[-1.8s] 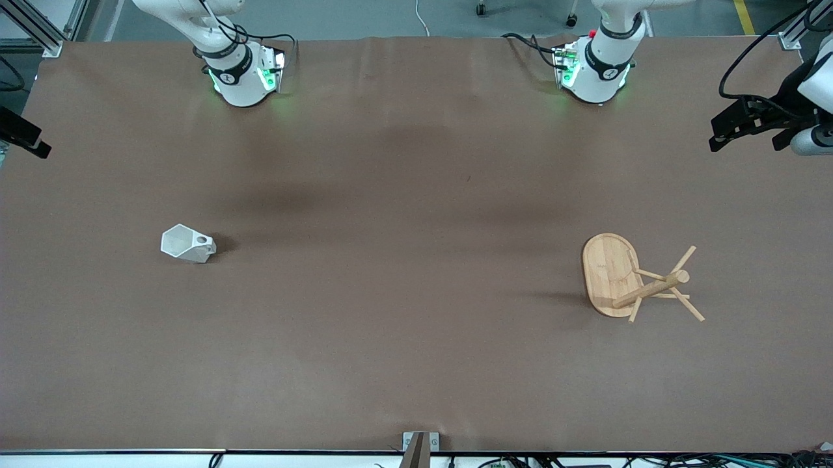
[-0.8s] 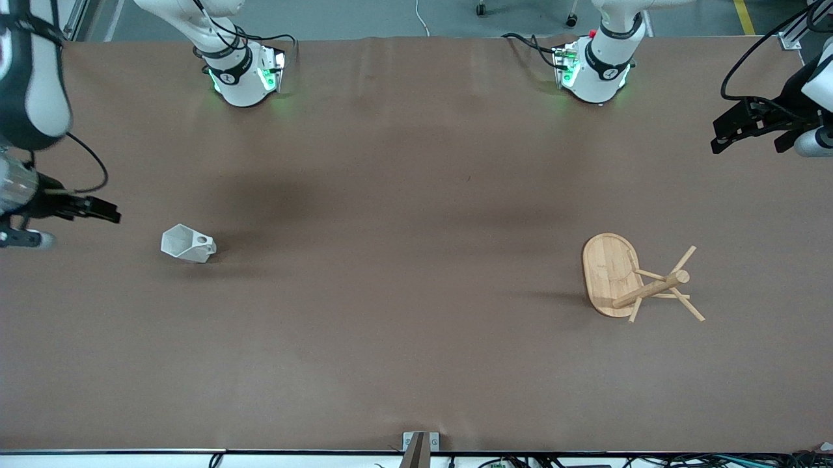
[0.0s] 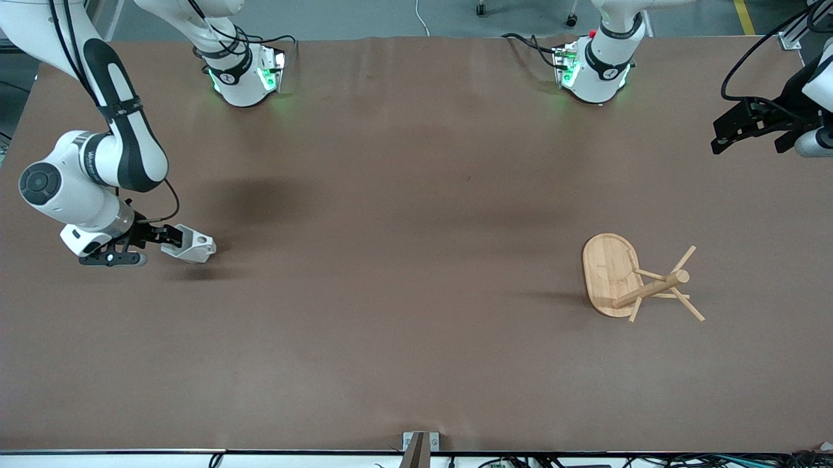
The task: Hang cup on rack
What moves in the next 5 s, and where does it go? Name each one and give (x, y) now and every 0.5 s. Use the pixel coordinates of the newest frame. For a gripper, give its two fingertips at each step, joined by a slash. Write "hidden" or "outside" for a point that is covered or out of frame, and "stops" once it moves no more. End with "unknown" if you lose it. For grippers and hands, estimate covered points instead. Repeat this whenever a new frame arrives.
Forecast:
white faceted cup: (187, 243) (187, 243) (186, 244) (196, 238) (263, 217) (334, 193) (376, 172) (413, 153) stops
robot's left gripper: (715, 149)/(774, 148) (715, 150)/(773, 148) (715, 150)/(773, 148) (715, 150)/(773, 148) (713, 149)/(771, 149) (601, 134)/(653, 149) (472, 79)/(513, 115) (426, 101)/(456, 145) (413, 115)/(436, 160) (412, 122)/(433, 165) (412, 127)/(431, 169)
robot's right gripper: (142, 244)/(176, 243) (158, 247)/(176, 247) (170, 248)/(172, 248) (165, 242)/(167, 242) (253, 221)/(254, 221) (356, 187)/(357, 187) (403, 162)/(404, 162) (411, 157)/(411, 156) stops

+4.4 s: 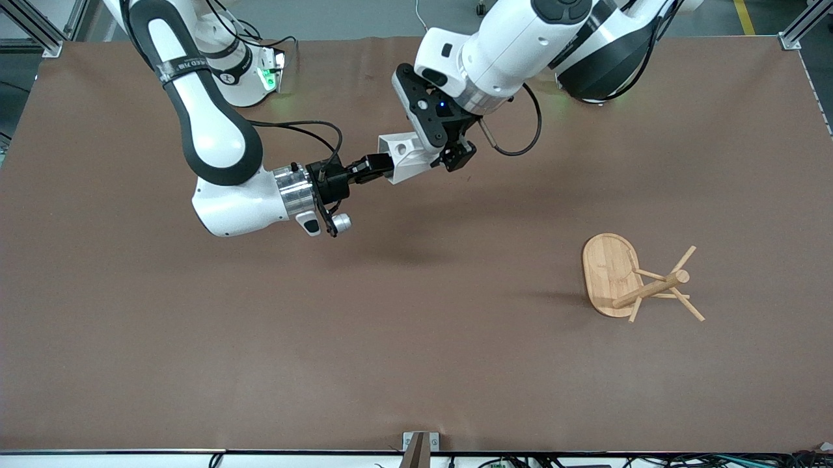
white faceted cup: (413, 155) (413, 156) (414, 157) (416, 160) (438, 178) (499, 210) (544, 224) (588, 239) (597, 242) (601, 248) (608, 260)
robot's left gripper: (412, 119)/(434, 162) (412, 126)/(432, 169) (415, 135)/(429, 169) (417, 139)/(432, 172) (440, 152)/(458, 185) (509, 188)/(537, 217) (566, 222)/(598, 237) (582, 226)/(614, 232) (577, 223)/(608, 227) (587, 230)/(618, 235) (594, 243)/(624, 251)
robot's right gripper: (411, 157)/(411, 157) (411, 157)/(411, 157) (410, 158)/(411, 157) (409, 158)/(411, 156) (326, 194)/(344, 191) (186, 220)/(215, 223) (67, 211)/(111, 211) (15, 145)/(65, 152) (1, 148)/(53, 155) stops

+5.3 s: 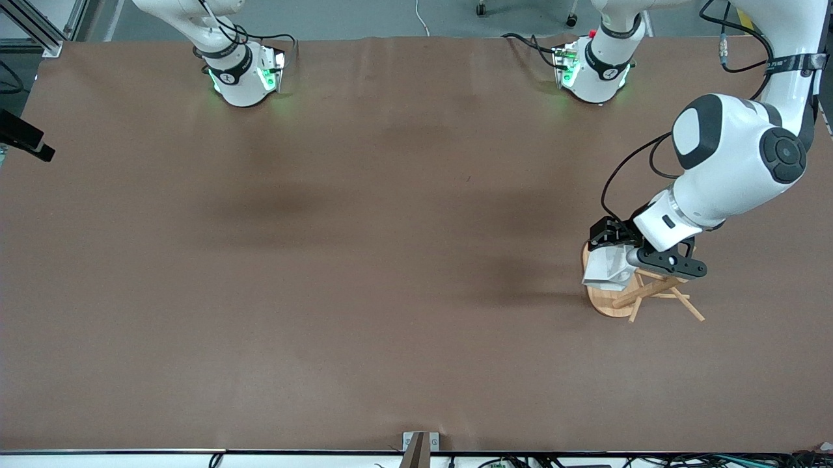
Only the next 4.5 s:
white faceted cup: (608, 266) (607, 270) (611, 272) (619, 274) (626, 276) (633, 282) stops
robot's left gripper: (592, 248)/(622, 255) (591, 251)/(621, 258) (595, 254)/(625, 261) (602, 255)/(632, 262) (610, 256)/(640, 262) (608, 257)/(646, 261) (612, 238)/(653, 240) (653, 200)/(704, 202) (678, 157)/(733, 159) (689, 154)/(744, 155)

